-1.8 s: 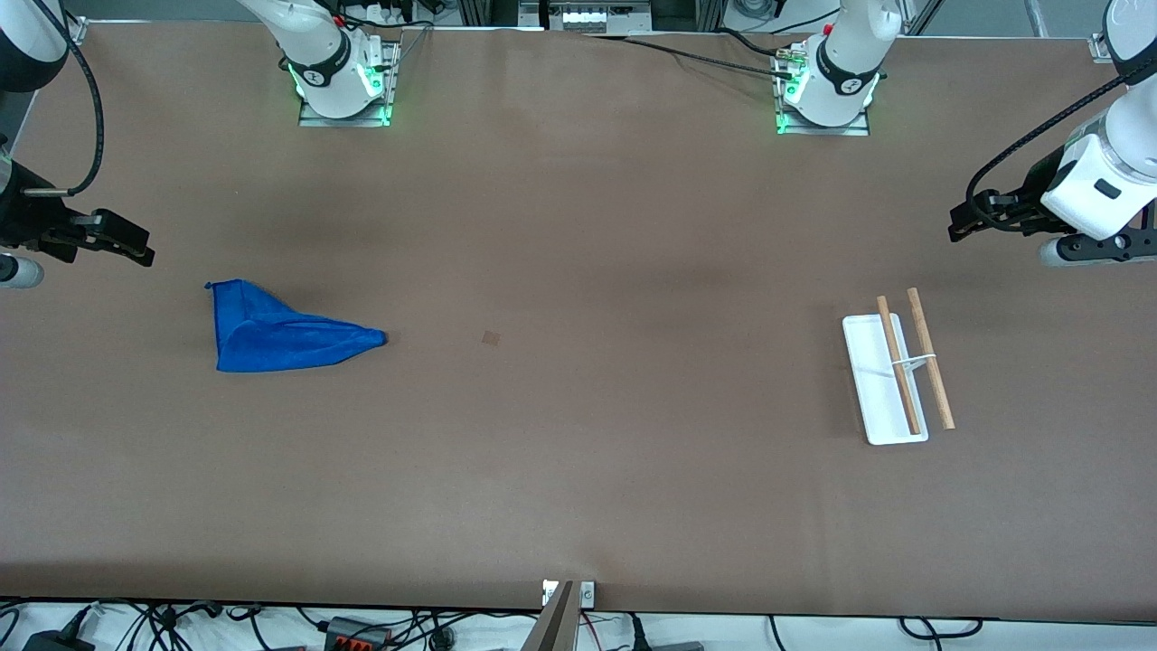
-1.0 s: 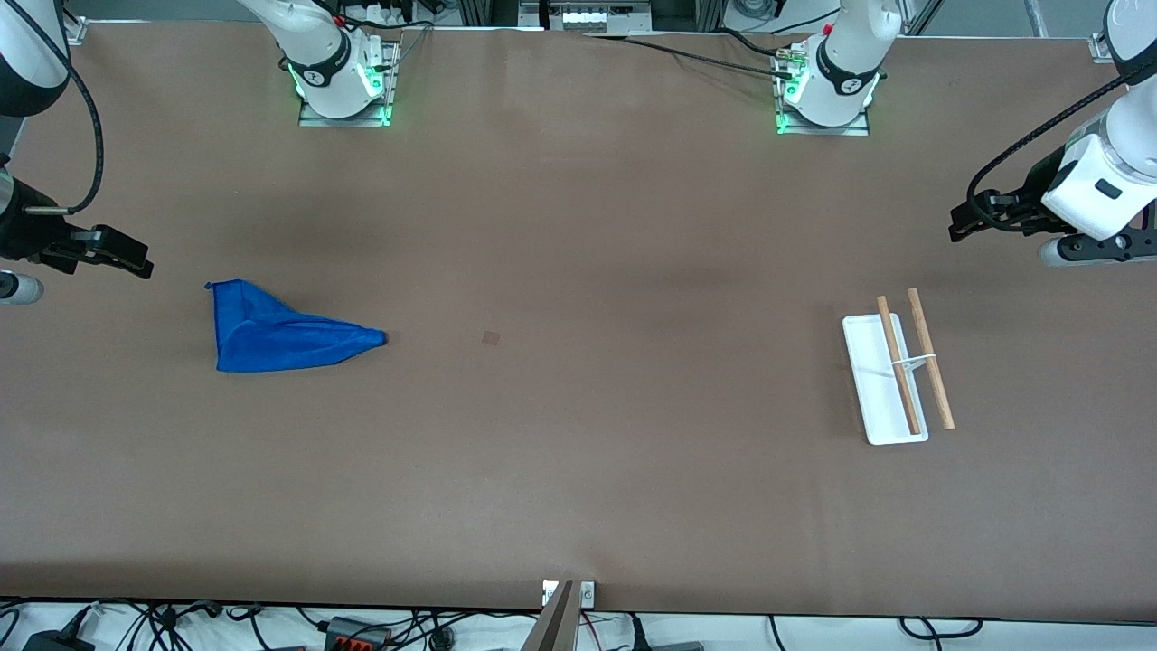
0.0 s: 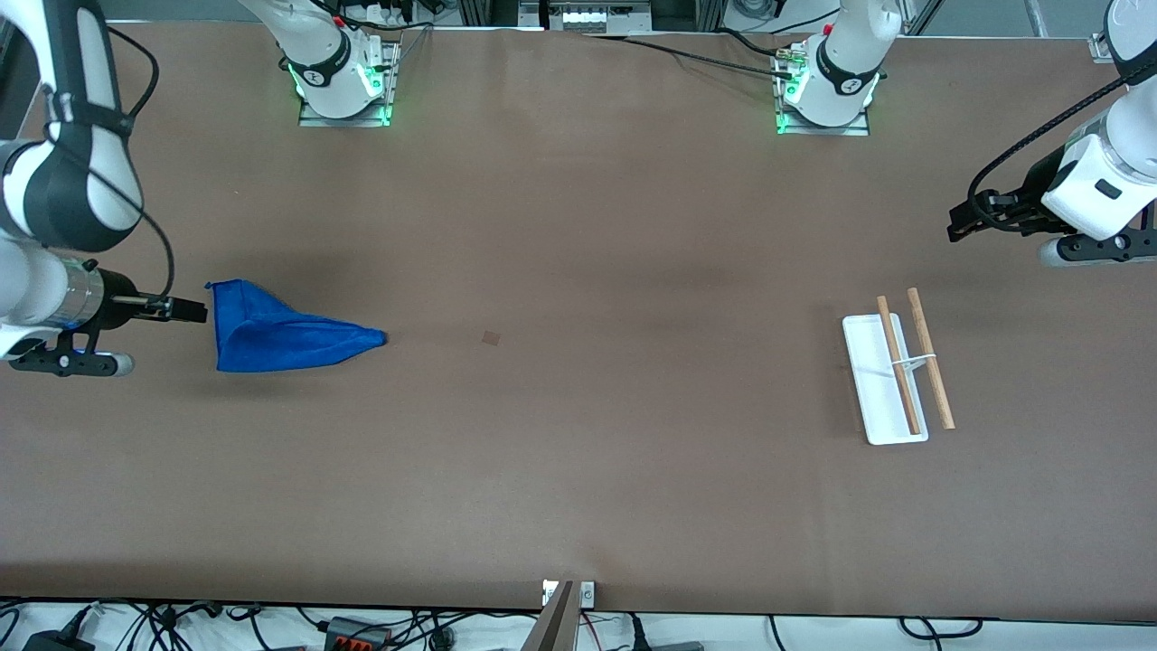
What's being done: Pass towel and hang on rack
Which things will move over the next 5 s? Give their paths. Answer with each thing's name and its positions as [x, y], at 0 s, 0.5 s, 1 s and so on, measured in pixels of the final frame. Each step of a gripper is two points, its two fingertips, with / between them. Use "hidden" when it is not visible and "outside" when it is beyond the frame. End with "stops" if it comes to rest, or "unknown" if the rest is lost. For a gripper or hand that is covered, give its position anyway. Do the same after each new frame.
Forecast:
blue towel: [280, 333] [280, 333] [280, 333] [280, 333] [280, 333] [278, 331] [278, 332] [329, 335] [482, 332] [616, 323] [651, 295]
robot's left gripper: [952, 235]/[1018, 230] [952, 235]/[1017, 230] [957, 236]/[1021, 231] [957, 238]/[1021, 234] [958, 240]/[1023, 236] [959, 241]/[1023, 236] [961, 240]/[1024, 235] [960, 240]/[1023, 235] [961, 240]/[1023, 235] [959, 242]/[1021, 237] [967, 252]/[1025, 261]
robot's right gripper: [143, 310]/[201, 315] [151, 296]/[203, 301] [182, 284]/[227, 285] [192, 277]/[229, 279] [202, 281]/[234, 283] [217, 280]/[221, 281] [218, 286]/[218, 286] [261, 288]/[262, 288] [462, 285]/[464, 285] [608, 251]/[609, 250] [671, 223]/[672, 222]

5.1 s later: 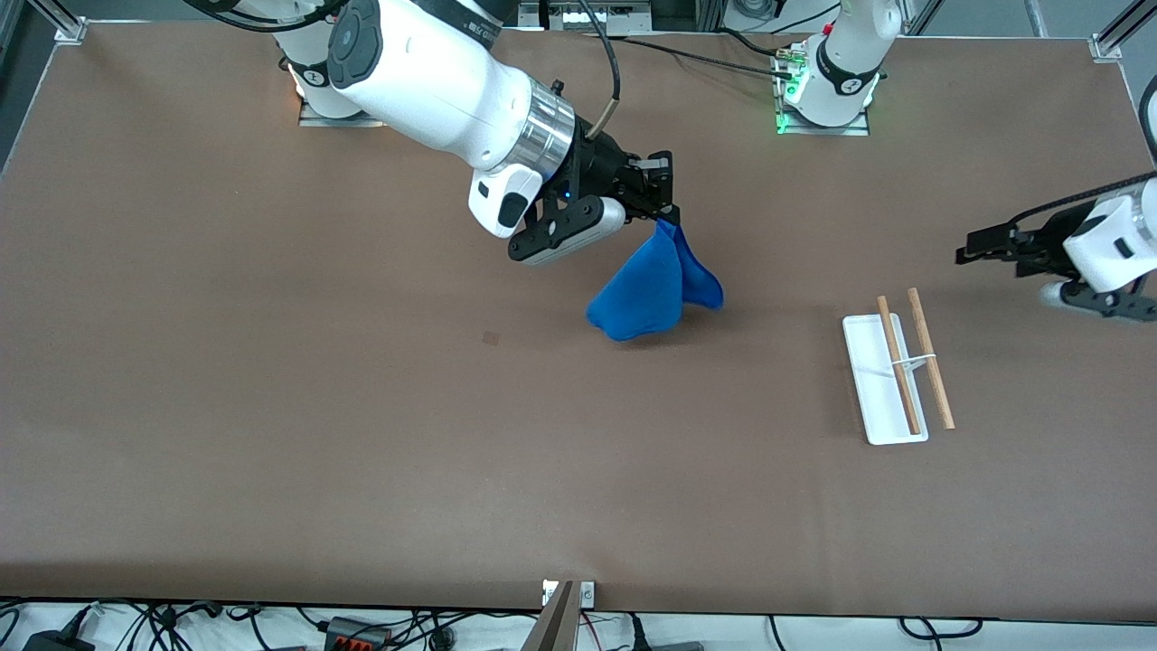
blue towel: [654, 288] [656, 288] [658, 288] [658, 286] [662, 287] [663, 288] [663, 289] [661, 289] [659, 289] [659, 289] [692, 328]
robot's left gripper: [957, 258]/[1012, 271] [918, 289]/[955, 322] [877, 313]/[901, 361] [819, 323]/[841, 373] [762, 314]/[779, 365] [719, 302]/[734, 353] [699, 297]/[714, 347] [675, 287]/[690, 338] [666, 300]/[673, 327] [666, 311]/[666, 312] [686, 309]/[686, 310]
robot's right gripper: [675, 220]/[676, 220] [682, 215]/[683, 215] [682, 217]/[683, 216] [687, 216]/[688, 216] [687, 217]/[688, 217] [687, 218]/[688, 217] [687, 218]/[688, 217] [687, 218]/[688, 218] [686, 219]/[688, 218] [686, 219]/[687, 219] [658, 243]/[689, 231]

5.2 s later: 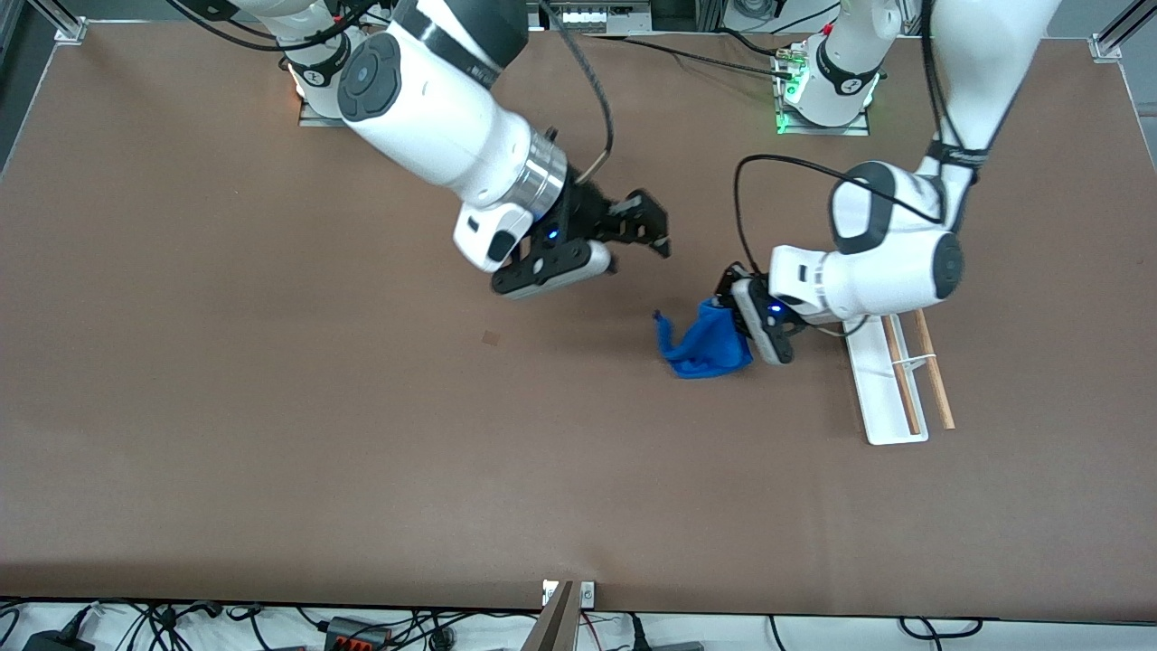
blue towel: [707, 345] [773, 354] [839, 364] [888, 368] [908, 365] [915, 365] [915, 364] [916, 365] [901, 367] stops
robot's left gripper: [708, 310]/[709, 312] [804, 326]/[805, 327] [865, 332]/[866, 333] [934, 333]/[935, 333] [970, 335]/[971, 336] [977, 345]/[978, 346] [974, 354]/[975, 355] [975, 361]/[976, 362] [968, 356]/[983, 367] [972, 347]/[1008, 376] [998, 332]/[1033, 364]
robot's right gripper: [616, 268]/[664, 253] [425, 333]/[488, 332] [297, 365]/[362, 376] [199, 361]/[269, 370] [82, 326]/[154, 333] [40, 297]/[114, 302] [71, 273]/[141, 278] [71, 260]/[142, 265] stops

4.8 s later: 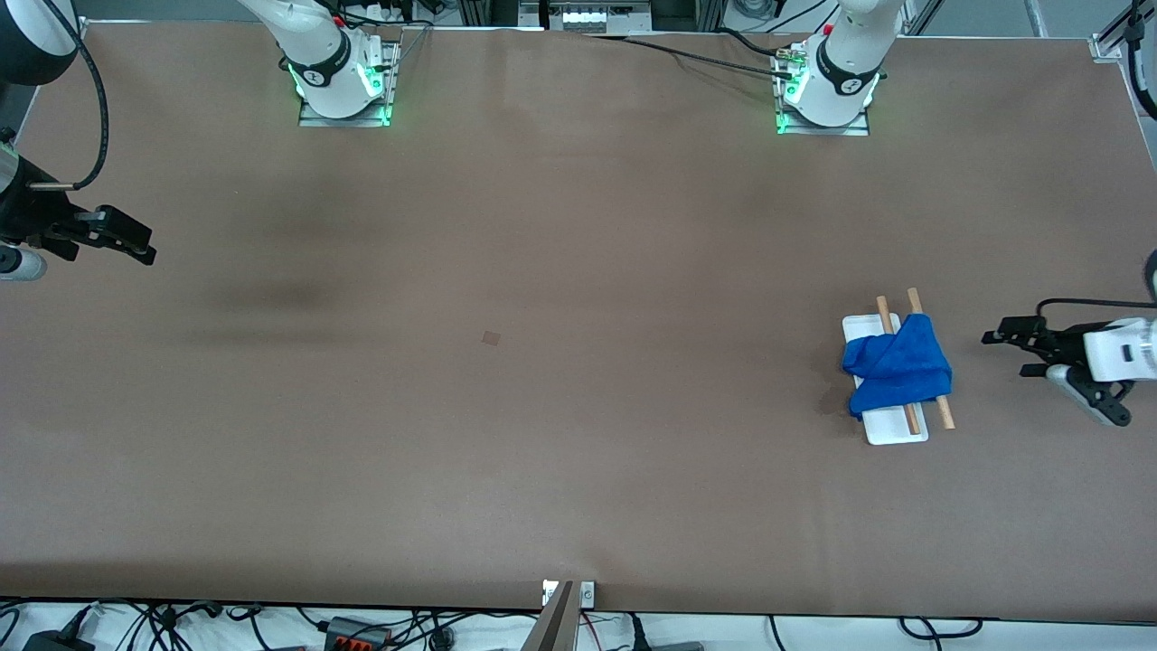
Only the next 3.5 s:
robot's left gripper: [985, 339]/[1020, 369] [1005, 325]/[1039, 359] [1020, 309]/[1061, 345] [1008, 286]/[1057, 323] [980, 274]/[1034, 303] [974, 275]/[1039, 296] [968, 254]/[1034, 262] [952, 246]/[1018, 247]

